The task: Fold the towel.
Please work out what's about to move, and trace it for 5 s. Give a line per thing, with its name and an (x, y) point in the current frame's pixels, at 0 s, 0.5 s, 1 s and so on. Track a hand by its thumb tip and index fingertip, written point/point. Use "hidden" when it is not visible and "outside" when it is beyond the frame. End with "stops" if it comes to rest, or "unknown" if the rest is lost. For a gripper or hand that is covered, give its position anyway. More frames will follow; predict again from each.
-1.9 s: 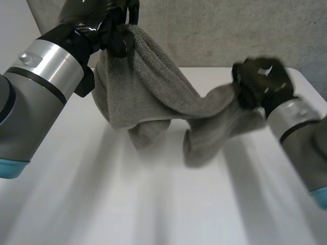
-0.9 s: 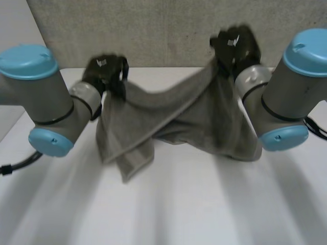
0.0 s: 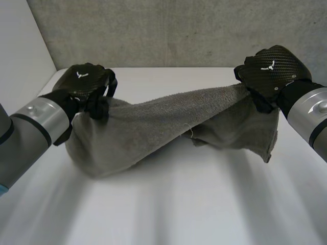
gray towel: (171, 128) (169, 140) (166, 147) (164, 147) (171, 143) (185, 140) (182, 122) (172, 72) (165, 43) (175, 98) (179, 120)
left robot hand: (102, 117)/(109, 100) (119, 119)/(123, 94) (113, 167)/(127, 138) (106, 178)/(118, 149) (99, 169)/(109, 147) (94, 151)/(103, 135) (89, 129)/(98, 114) (78, 61)/(83, 51) (71, 23)/(75, 17) (83, 110)/(93, 94) (86, 142)/(98, 123)
right robot hand: (263, 110)/(244, 86) (234, 117)/(221, 104) (233, 130)/(220, 116) (229, 137)/(218, 122) (231, 134)/(219, 119) (240, 125)/(227, 110) (250, 105)/(239, 89) (259, 49)/(253, 40) (264, 24)/(261, 17) (253, 119)/(242, 103) (257, 156)/(242, 133)

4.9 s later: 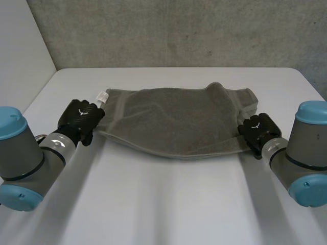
gray towel: (179, 120) (179, 120) (179, 117) (181, 115) (185, 116) (189, 125) (192, 134) (193, 137) (193, 138) (210, 141) (226, 144)
left robot hand: (86, 143)/(98, 124) (85, 140)/(96, 122) (84, 138)/(94, 120) (77, 132)/(88, 115) (72, 125)/(82, 108) (86, 120)/(95, 104) (101, 115)/(108, 101) (105, 133)/(115, 104) (106, 157)/(120, 108) (103, 149)/(116, 99) (100, 141)/(112, 89)
right robot hand: (258, 157)/(242, 134) (255, 155)/(243, 130) (258, 152)/(249, 130) (276, 145)/(267, 124) (296, 136)/(284, 116) (284, 130)/(273, 113) (271, 125)/(263, 110) (278, 144)/(267, 122) (289, 168)/(275, 138) (299, 136)/(287, 112) (310, 105)/(299, 86)

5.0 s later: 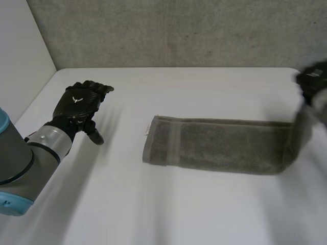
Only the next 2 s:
gray towel: (226, 144) (201, 142) (201, 142) (193, 141) (175, 140)
left robot hand: (100, 141)/(112, 89) (111, 141)/(124, 88) (137, 147)/(155, 95) (137, 141)/(154, 87) (124, 124)/(133, 66)
right robot hand: (310, 105)/(299, 86) (163, 155)/(152, 135) (237, 169)/(222, 141) (222, 145)/(210, 125) (162, 158)/(150, 140)

